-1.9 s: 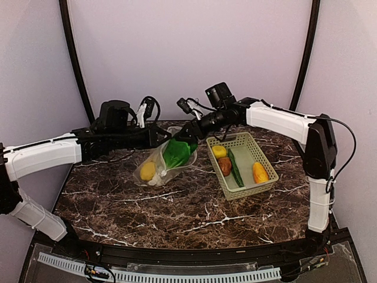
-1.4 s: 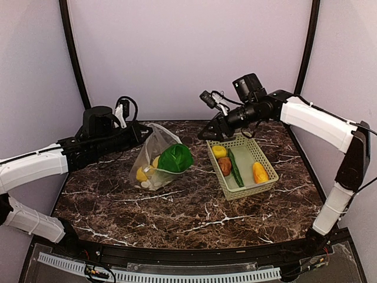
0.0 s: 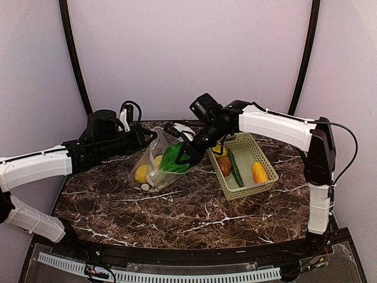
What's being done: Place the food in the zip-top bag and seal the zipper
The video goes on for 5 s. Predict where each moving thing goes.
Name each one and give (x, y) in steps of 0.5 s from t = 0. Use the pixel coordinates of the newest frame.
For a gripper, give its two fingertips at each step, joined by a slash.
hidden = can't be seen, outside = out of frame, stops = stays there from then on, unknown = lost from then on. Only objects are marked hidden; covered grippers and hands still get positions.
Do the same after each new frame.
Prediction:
clear zip-top bag: (160, 161) (160, 161) (160, 162) (160, 162) (162, 162) (164, 162) (170, 157) (174, 153) (174, 154) (176, 156) (176, 158)
green bok choy: (168, 163) (170, 156) (163, 163) (161, 167) (164, 170) (166, 172) (170, 165) (173, 159) (174, 160) (175, 163) (176, 166)
small white mushrooms: (150, 187) (149, 187) (148, 184) (150, 185) (152, 188) (154, 189) (160, 188) (165, 186) stops
robot's left gripper: (155, 135)/(156, 134) (159, 137)/(160, 137) (164, 133)/(164, 133) (163, 135)/(163, 134) (156, 134)/(156, 134) (156, 137)/(156, 136) (172, 144)/(172, 144) (163, 127)/(163, 126) (161, 134)/(161, 134) stops
robot's right gripper: (177, 163)/(178, 162) (174, 149)/(174, 149) (166, 161)/(166, 161) (165, 159)/(169, 155) (185, 136)/(190, 129) (193, 162)/(194, 161) (191, 139)/(191, 139) (191, 131)/(191, 131) (192, 137)/(195, 136) (224, 132)/(231, 128) (232, 157)/(239, 153)

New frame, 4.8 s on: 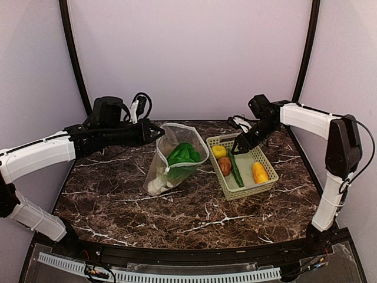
clear zip-top bag: (176, 157) (176, 158) (176, 159) (177, 160) (177, 160) (177, 158) (177, 156) (173, 155) (165, 154) (165, 156) (166, 157)
green bok choy: (176, 166) (177, 166) (177, 167) (177, 168) (178, 169) (178, 167) (178, 165) (174, 163) (168, 160) (168, 163) (168, 165)
long yellow vegetable: hidden hidden hidden (168, 166) (168, 166) (167, 166) (165, 166) (161, 163) (154, 159) stops
small white mushrooms: (165, 186) (166, 187) (166, 187) (167, 187) (167, 187) (169, 186) (171, 183) (166, 181) (157, 179) stops
green cucumber: (235, 168) (239, 167) (244, 165) (246, 160) (234, 121) (213, 109) (201, 112) (179, 124) (164, 148) (165, 161) (165, 163)
robot's left gripper: (164, 133)/(164, 133) (164, 134)/(164, 134) (164, 137)/(164, 136) (166, 136)/(166, 136) (167, 137)/(167, 137) (168, 130)/(168, 130) (164, 128)/(164, 128) (159, 125)/(160, 125) (155, 128)/(155, 128) stops
robot's right gripper: (232, 153)/(239, 149) (231, 157)/(238, 155) (229, 156)/(235, 156) (234, 139)/(238, 139) (226, 98)/(227, 98) (198, 89)/(199, 90) (202, 82)/(203, 84) (169, 96)/(170, 98) (177, 112)/(181, 117) (203, 118)/(204, 117) (191, 149)/(190, 144)

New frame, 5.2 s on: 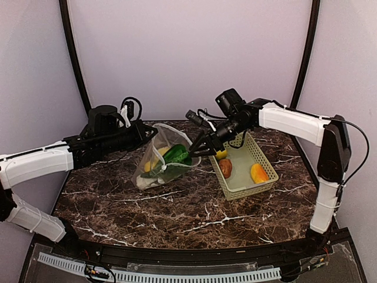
clear zip-top bag: (166, 157) (166, 157) (166, 158) (166, 159) (165, 160) (165, 161) (164, 162) (165, 164) stops
green cucumber: (166, 164) (163, 163) (159, 160) (156, 161) (155, 163) (155, 163) (156, 164) stops
robot's left gripper: (156, 131)/(156, 131) (156, 132)/(157, 132) (161, 133)/(161, 133) (162, 137)/(162, 137) (161, 136)/(161, 136) (162, 138)/(162, 138) (161, 139)/(161, 139) (161, 141)/(161, 141) (161, 142)/(161, 142) stops
robot's right gripper: (190, 156)/(190, 151) (186, 153)/(186, 152) (177, 139)/(177, 139) (175, 143)/(178, 140) (211, 123)/(216, 119) (226, 149)/(232, 147) (220, 146)/(229, 143) (217, 149)/(228, 146) (216, 151)/(223, 149) (222, 148)/(225, 147) (220, 148)/(228, 146)

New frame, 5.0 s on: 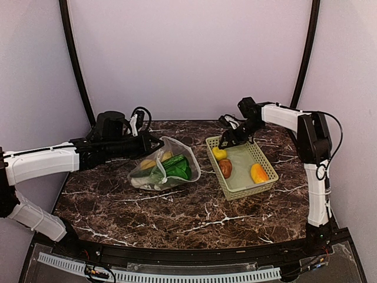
clear zip-top bag: (166, 165) (166, 165) (166, 165) (170, 163) (176, 160) (181, 160) (180, 162) (178, 165) (178, 165) (181, 149) (178, 142)
green bok choy: (166, 172) (166, 172) (166, 172) (169, 171) (176, 170) (182, 169) (182, 170) (179, 170) (179, 170) (183, 153) (179, 147)
long yellow vegetable: (156, 161) (156, 161) (156, 161) (158, 160) (163, 161) (168, 163) (168, 163) (166, 164) (167, 163) hidden hidden
small white mushrooms: (153, 187) (153, 187) (153, 187) (158, 186) (164, 185) (169, 186) (170, 186) (165, 187) (165, 187) hidden hidden
green cucumber: (157, 166) (157, 166) (157, 166) (160, 165) (166, 164) (172, 163) (172, 165) (170, 166) (170, 166) (173, 154) (168, 148)
round yellow fruit: (219, 153) (219, 153) (223, 154) (211, 143) (199, 131) (186, 142) (177, 159) (170, 175) (171, 176) (176, 169) (167, 166)
robot's left gripper: (163, 144)/(163, 144) (163, 144)/(163, 144) (163, 144)/(163, 144) (167, 143)/(167, 143) (173, 133)/(173, 132) (172, 133)/(172, 133) (172, 137)/(172, 137) (167, 139)/(167, 139) (166, 141)/(166, 141) (165, 137)/(165, 137) (164, 127)/(164, 127)
robot's right gripper: (219, 148)/(228, 146) (214, 152)/(222, 151) (224, 151)/(228, 150) (229, 133)/(233, 131) (201, 127)/(203, 123) (186, 141)/(189, 135) (176, 158)/(179, 150) (174, 171)/(179, 158) (201, 155)/(207, 145) (201, 133)/(201, 132) (195, 122)/(195, 122)

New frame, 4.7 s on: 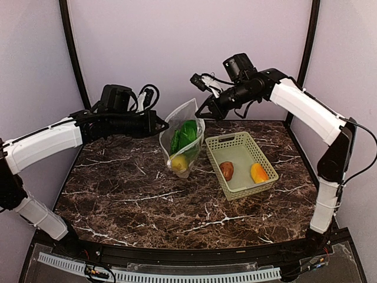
clear zip-top bag: (183, 139) (175, 144) (173, 160) (173, 163) (173, 163) (173, 164) (173, 165) (173, 165) (174, 165) (178, 161) (178, 161)
green bok choy: (185, 141) (175, 150) (172, 166) (172, 169) (172, 169) (172, 170) (172, 170) (172, 171) (173, 171) (177, 169) (177, 169)
green cucumber: (176, 147) (162, 149) (164, 162) (165, 164) (166, 165) (166, 165) (166, 166) (166, 166) (167, 167) (171, 163) (171, 163)
round yellow fruit: (180, 163) (159, 168) (157, 178) (157, 180) (157, 180) (156, 181) (156, 181) (157, 181) (158, 181) (163, 178) (163, 178)
reddish-brown potato: (226, 171) (226, 171) (226, 171) (226, 171) (226, 171) (227, 172) (229, 173) (230, 162) (225, 132) (198, 141) (189, 152)
robot's left gripper: (168, 127)/(168, 127) (162, 122)/(162, 122) (163, 138)/(164, 138) (163, 142)/(163, 142) (163, 142)/(163, 142) (163, 142)/(164, 142) (164, 142)/(164, 142) (164, 143)/(164, 143) (169, 141)/(169, 141) (173, 133)/(173, 133) (173, 134)/(173, 134)
robot's right gripper: (196, 116)/(196, 116) (194, 124)/(195, 123) (211, 127)/(221, 116) (238, 147)/(248, 139) (232, 161)/(240, 157) (225, 162)/(234, 162) (220, 170)/(227, 170) (226, 158)/(232, 157) (220, 123)/(223, 121) (191, 137)/(192, 132) (181, 148)/(184, 141)

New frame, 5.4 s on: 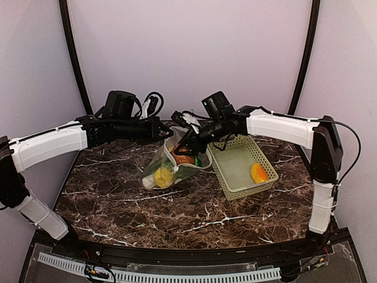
clear zip-top bag: (177, 160) (177, 162) (177, 163) (179, 156) (182, 155) (186, 160) (188, 164) stops
green bok choy: (176, 169) (177, 169) (176, 169) (180, 161) (183, 159) (187, 162) (189, 165) stops
green cucumber: (168, 162) (170, 164) (169, 164) (172, 157) (174, 154) (177, 158) (179, 161) stops
round yellow fruit: (164, 177) (162, 180) (162, 180) (169, 179) (173, 178) (177, 180) (178, 183) stops
reddish-brown potato: (183, 156) (178, 168) (177, 170) (180, 165) (183, 164) (190, 165) (194, 170) stops
robot's left gripper: (173, 134)/(173, 134) (172, 136)/(173, 136) (171, 137)/(172, 137) (167, 141)/(168, 141) (168, 139)/(168, 139) (172, 146)/(172, 146) (175, 146)/(176, 146) stops
robot's right gripper: (175, 153)/(179, 146) (180, 148)/(185, 138) (208, 163)/(212, 157) (205, 146)/(205, 146) (203, 142)/(204, 141) (233, 151)/(239, 146) (248, 165)/(253, 159) (252, 177)/(259, 172) (254, 175)/(261, 170) stops

